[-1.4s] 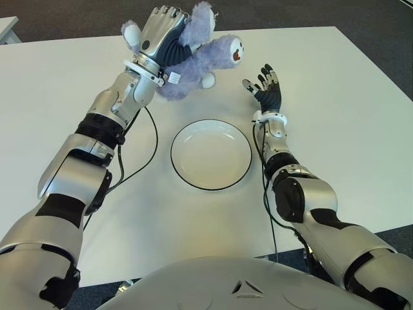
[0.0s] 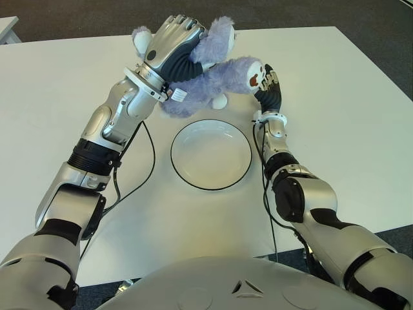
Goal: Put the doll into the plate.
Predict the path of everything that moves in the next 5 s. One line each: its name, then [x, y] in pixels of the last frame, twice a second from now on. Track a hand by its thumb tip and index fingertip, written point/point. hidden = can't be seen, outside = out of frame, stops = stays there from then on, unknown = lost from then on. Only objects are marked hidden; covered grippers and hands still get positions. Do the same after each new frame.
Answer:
purple plush rabbit doll: [195, 71] [199, 77] [203, 83] [207, 88] [212, 95] [216, 101] [220, 106] [222, 110] [225, 112] stops
left robot hand: [217, 63]/[208, 35] [221, 69]/[213, 41] [225, 75]/[218, 47] [229, 81]/[223, 54] [233, 88]/[226, 61] [237, 94]/[230, 68] [241, 101]/[233, 74] [245, 107]/[237, 81] [249, 112]/[241, 85] [249, 115]/[241, 87] [248, 119]/[239, 92]

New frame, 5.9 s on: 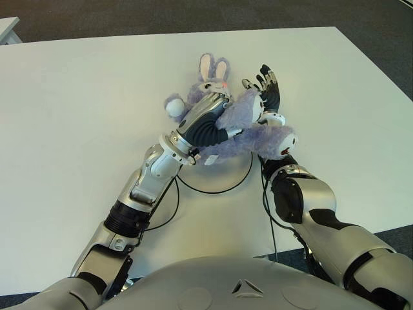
purple plush rabbit doll: [223, 119] [223, 122] [223, 125] [222, 125] [222, 125] [222, 126] [222, 126] [222, 126] [221, 126] stops
white plate with black rim: [212, 158] [213, 161] [213, 164] stops
left robot hand: [245, 130]/[234, 103] [245, 137]/[234, 109] [244, 141]/[233, 112] [243, 143]/[232, 114] [243, 142]/[232, 114] [242, 143]/[233, 114] [242, 144]/[235, 114] [242, 146]/[238, 113] [242, 147]/[243, 111] [249, 157]/[259, 107] [248, 168]/[264, 109]

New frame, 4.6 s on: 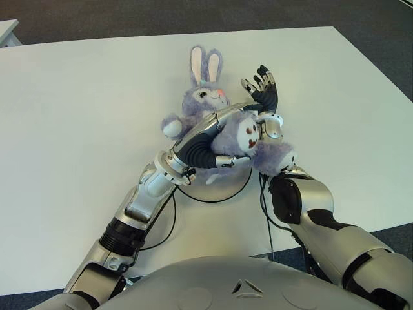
purple plush rabbit doll: [219, 128] [219, 129] [218, 129] [218, 129] [221, 127] [220, 120] stops
left robot hand: [250, 159]/[263, 107] [247, 170]/[265, 109] [245, 172]/[263, 107] [241, 174]/[261, 106] [228, 158]/[250, 87] [226, 138]/[243, 66] [203, 117]/[222, 36] [197, 104]/[215, 28] [189, 93]/[206, 22] [181, 89]/[192, 10] [181, 89]/[171, 0]

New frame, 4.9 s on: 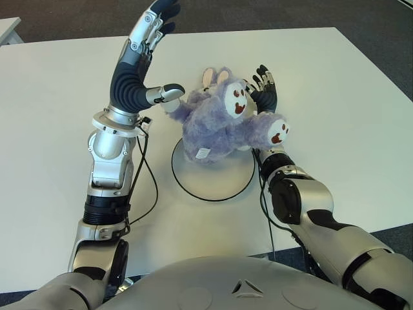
left robot hand: [185, 90]/[177, 0] [167, 84]/[149, 0] [146, 77]/[132, 0] [121, 71]/[126, 0] [115, 69]/[124, 5] [130, 67]/[132, 11] [143, 63]/[136, 20] [151, 64]/[141, 36] [151, 66]/[141, 46] [152, 68]/[141, 56] [151, 76]/[143, 71]

